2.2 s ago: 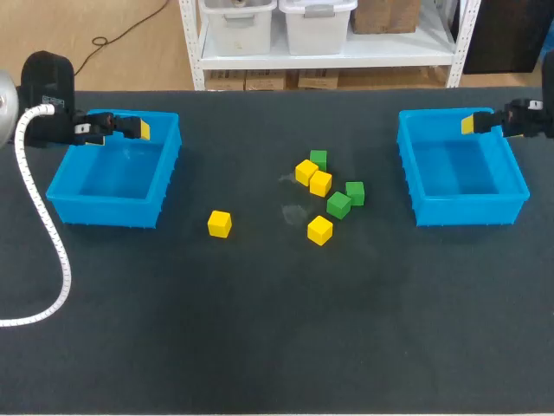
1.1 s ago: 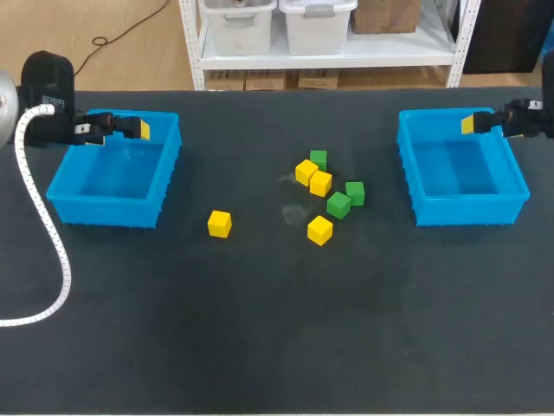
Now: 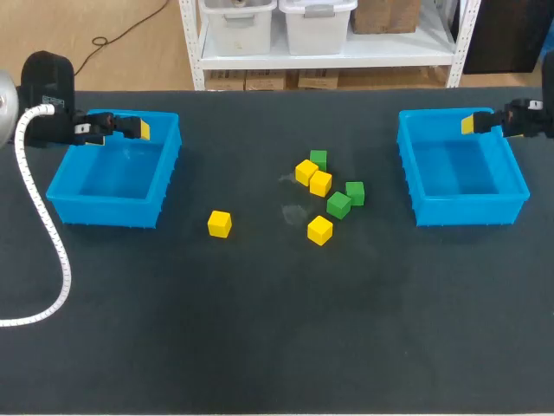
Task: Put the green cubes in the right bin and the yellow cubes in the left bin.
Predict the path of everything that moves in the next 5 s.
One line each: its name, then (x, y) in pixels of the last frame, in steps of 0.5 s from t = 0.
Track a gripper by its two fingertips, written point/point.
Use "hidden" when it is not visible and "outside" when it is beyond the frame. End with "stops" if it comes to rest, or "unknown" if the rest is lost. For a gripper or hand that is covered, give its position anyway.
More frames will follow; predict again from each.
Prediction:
robot's right gripper: (466, 128)/(504, 131) (466, 128)/(504, 131) (454, 129)/(492, 126) (403, 129)/(436, 108) (377, 165)/(400, 131) (368, 195)/(388, 159) (364, 187)/(386, 152) (365, 190)/(388, 154) (359, 196)/(375, 157) (358, 201)/(374, 164) (348, 208)/(361, 177)

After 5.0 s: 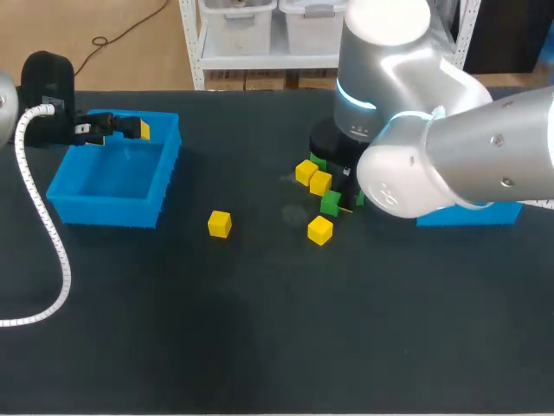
green cube: (355, 194) (368, 168) (421, 130) (454, 183) (449, 188) hidden hidden hidden hidden (450, 189) (451, 191)
green cube: (331, 203) (331, 203) (331, 203) (331, 203) (331, 203) (331, 203) (331, 203) (338, 189) (379, 154) (438, 151) (449, 165)
robot's right gripper: (348, 208)/(361, 177) (354, 175)/(362, 163) (418, 118)/(432, 109) (438, 159)/(467, 148) (366, 149)/(402, 119) (330, 200)/(356, 166) (324, 212)/(349, 181) (332, 203)/(341, 192) (366, 143)/(378, 135) (441, 144)/(456, 138) (393, 144)/(432, 124)

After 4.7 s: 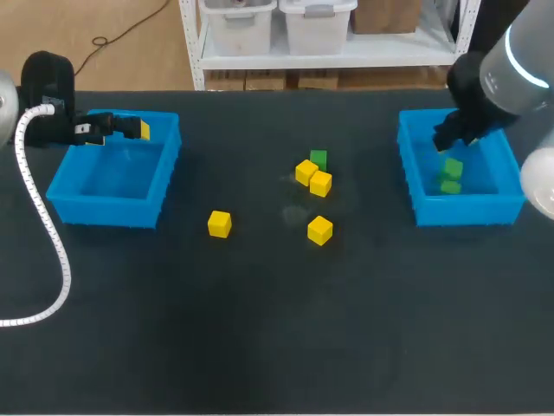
green cube: (319, 161) (319, 161) (319, 161) (319, 161) (319, 161) (319, 160) (319, 159) (319, 149) (372, 104) (421, 127) (441, 157)
robot's right gripper: (441, 149)/(465, 141) (361, 151)/(397, 123) (334, 147)/(359, 114) (335, 148)/(353, 114) (335, 164)/(346, 127) (330, 167)/(341, 130) (320, 176)/(328, 140) (318, 154)/(323, 142) (369, 109)/(380, 98) (440, 125)/(455, 121) (438, 149)/(456, 143)

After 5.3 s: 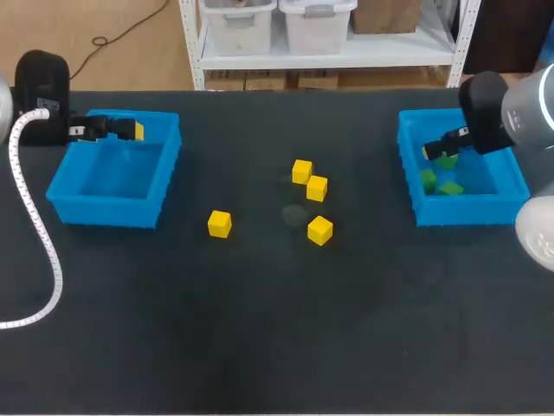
yellow cube: (220, 224) (220, 224) (220, 224) (220, 224) (220, 224) (220, 224) (220, 224) (214, 216) (185, 172) (150, 146) (119, 181)
robot's left gripper: (96, 137)/(139, 136) (100, 133)/(142, 136) (157, 113)/(195, 130) (177, 145)/(214, 163) (197, 182)/(232, 203) (204, 203)/(238, 225) (205, 213)/(239, 236) (215, 223)/(233, 236) (213, 192)/(227, 200) (137, 137)/(155, 142) (105, 164)/(141, 171)

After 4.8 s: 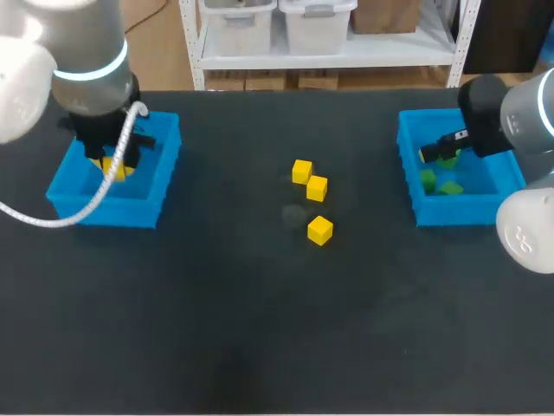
yellow cube: (113, 169) (126, 200) (129, 206) (129, 206) (129, 206) (129, 206) (129, 206) (129, 206) (129, 206) (129, 206) hidden
robot's left gripper: (104, 165)/(125, 170) (123, 142)/(172, 156) (195, 138)/(235, 160) (244, 138)/(282, 158) (271, 152)/(306, 173) (268, 130)/(304, 143) (259, 136)/(296, 150) (273, 152)/(308, 167) (285, 159)/(320, 173) (288, 161)/(322, 179) (293, 164)/(315, 176)

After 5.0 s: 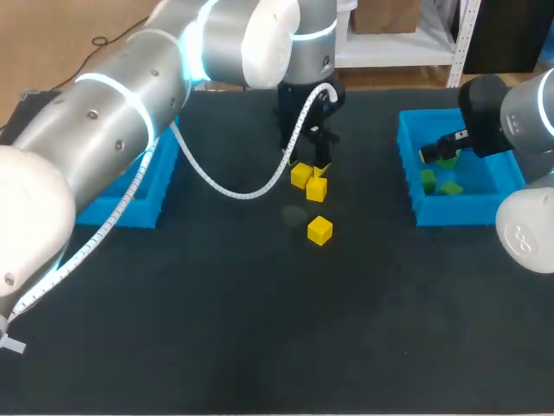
yellow cube: (301, 175) (301, 175) (301, 175) (298, 170) (291, 158) (270, 135) (211, 120) (163, 137) (138, 169) (128, 181) (127, 180)
yellow cube: (317, 189) (317, 190) (315, 189) (317, 190) (325, 195) (330, 198) stops
robot's left gripper: (293, 164)/(315, 176) (286, 162)/(320, 182) (274, 162)/(309, 180) (275, 162)/(306, 180) (287, 177)/(299, 184) (263, 139)/(277, 145) (198, 126)/(214, 130) (142, 146)/(159, 149) (110, 165)/(139, 167) (134, 138)/(184, 147) (228, 141)/(269, 158)

